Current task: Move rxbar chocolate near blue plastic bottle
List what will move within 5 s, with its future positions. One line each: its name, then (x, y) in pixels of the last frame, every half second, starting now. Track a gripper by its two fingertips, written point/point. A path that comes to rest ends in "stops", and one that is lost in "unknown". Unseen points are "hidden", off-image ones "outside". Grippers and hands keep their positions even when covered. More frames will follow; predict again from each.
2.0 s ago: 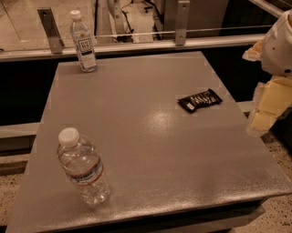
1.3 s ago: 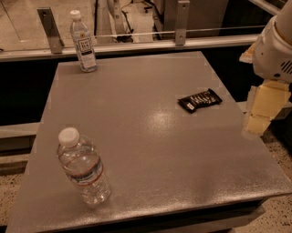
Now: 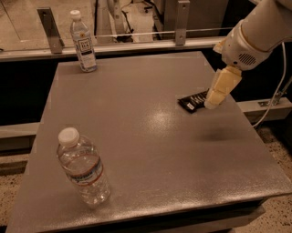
robot gripper: (209, 106)/(214, 49) (201, 109)/(207, 59) (195, 112)/(202, 70) (193, 112)/(198, 80) (193, 106)/(196, 87) (193, 100)/(193, 93) (193, 95)/(193, 91) (190, 103)/(190, 89) (196, 117)/(198, 73) (195, 115)/(196, 82) (194, 110)/(194, 88)

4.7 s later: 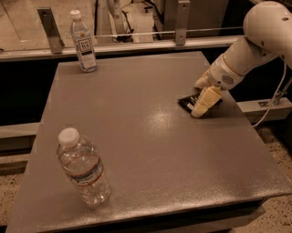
black rxbar chocolate bar: (200, 101) (200, 101) (201, 101) (201, 88) (202, 77) (184, 73) (161, 67) (144, 68) (132, 70) (125, 69) (120, 69)
robot gripper: (195, 115)/(195, 86) (194, 109)/(194, 89) (194, 105)/(194, 91) (194, 92)/(194, 77) (195, 81)/(195, 65) (177, 77)/(178, 61) (154, 70)/(156, 56) (137, 70)/(139, 58) (124, 71)/(127, 60) (116, 69)/(120, 58) (112, 70)/(116, 59)

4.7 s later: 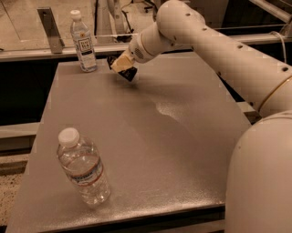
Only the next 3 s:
black rxbar chocolate bar: (122, 68) (119, 70) (118, 70) (117, 70) stops
robot gripper: (114, 69)/(118, 58) (111, 70)/(115, 59) (109, 70)/(113, 60) (108, 72)/(114, 59) (103, 77)/(122, 48) (117, 73)/(135, 40) (142, 67)/(158, 32)

